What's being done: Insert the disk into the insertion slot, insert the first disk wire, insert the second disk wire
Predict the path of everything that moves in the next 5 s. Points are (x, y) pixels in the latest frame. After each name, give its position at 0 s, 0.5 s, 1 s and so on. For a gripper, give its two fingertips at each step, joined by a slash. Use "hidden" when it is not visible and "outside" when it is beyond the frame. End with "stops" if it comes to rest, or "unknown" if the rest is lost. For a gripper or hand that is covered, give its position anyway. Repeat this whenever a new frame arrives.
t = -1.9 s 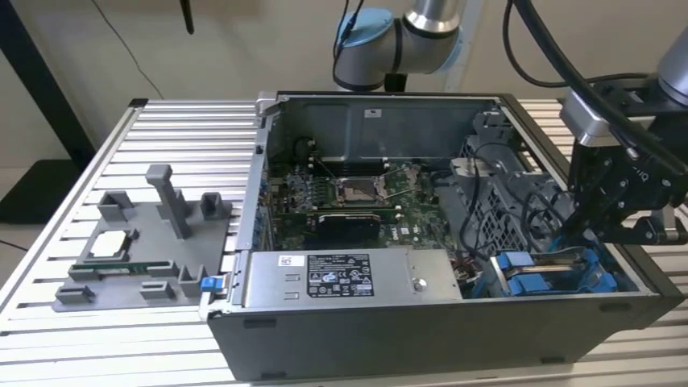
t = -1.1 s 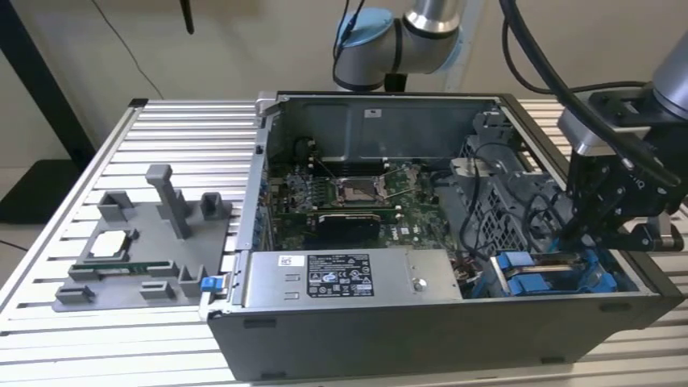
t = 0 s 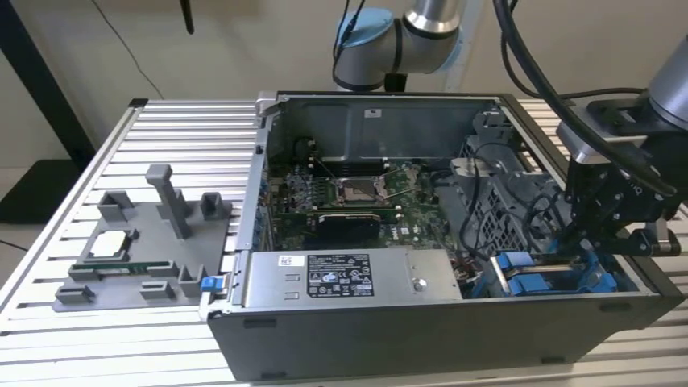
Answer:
gripper: (570, 246)/(570, 246) (569, 246)/(569, 246) (568, 247)/(568, 247) (568, 248)/(568, 248) (567, 249)/(567, 249) (565, 252)/(565, 252) (556, 213)/(592, 278) (562, 204)/(600, 269) (565, 198)/(604, 263) (567, 195)/(607, 260) (569, 191)/(610, 257)

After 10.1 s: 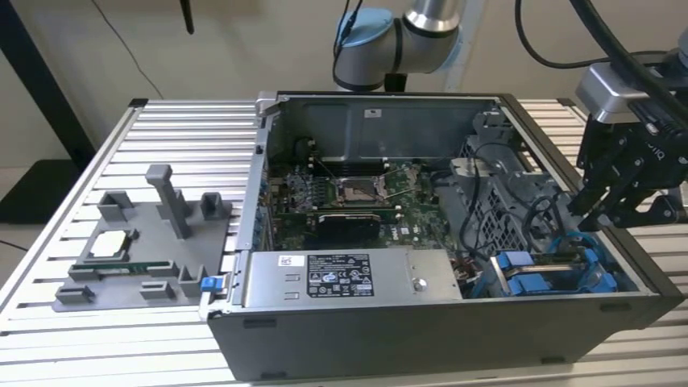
gripper: (571, 181)/(610, 246) (571, 180)/(610, 245) (575, 175)/(611, 240) (580, 177)/(616, 242) (578, 178)/(613, 242) (578, 178)/(613, 242) (578, 178)/(613, 242) (578, 178)/(613, 242) (575, 169)/(605, 234) (576, 179)/(594, 221) (580, 202)/(580, 202)

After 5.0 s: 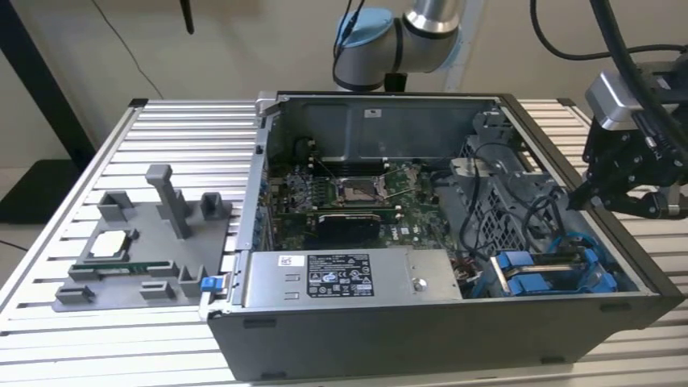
gripper: (580, 202)/(580, 202) (580, 202)/(580, 202) (583, 198)/(583, 198) (579, 193)/(579, 193) (571, 189)/(571, 189) (563, 190)/(563, 190) (558, 196)/(558, 196) (557, 201)/(557, 201) stops

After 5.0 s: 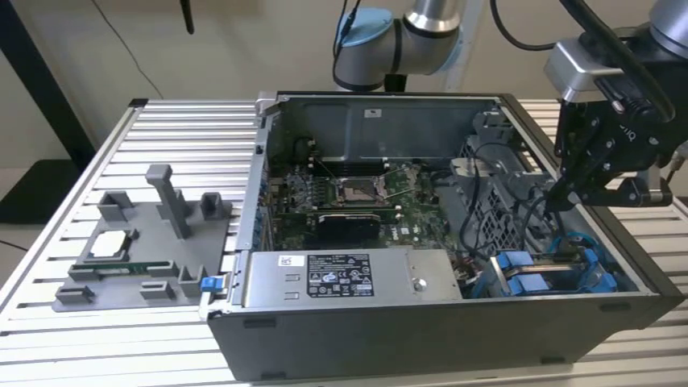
gripper: (557, 203)/(557, 203) (557, 204)/(557, 204) (557, 204)/(557, 204) (558, 207)/(558, 207) (560, 213)/(560, 213) (560, 220)/(560, 220) (559, 223)/(559, 223) (559, 224)/(559, 224) (557, 226)/(557, 226) stops

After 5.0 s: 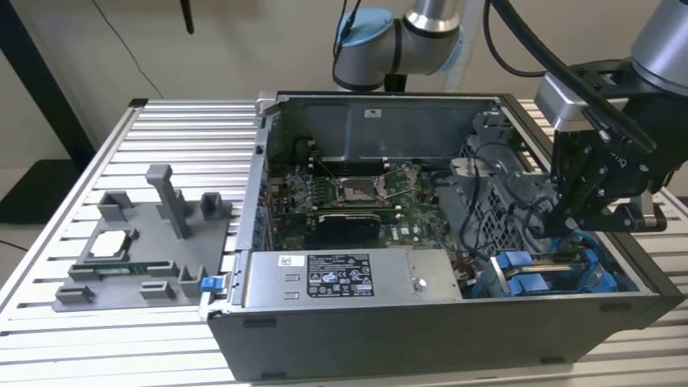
gripper: (556, 229)/(556, 229) (555, 230)/(555, 230) (554, 237)/(554, 237) (555, 241)/(555, 241) stops

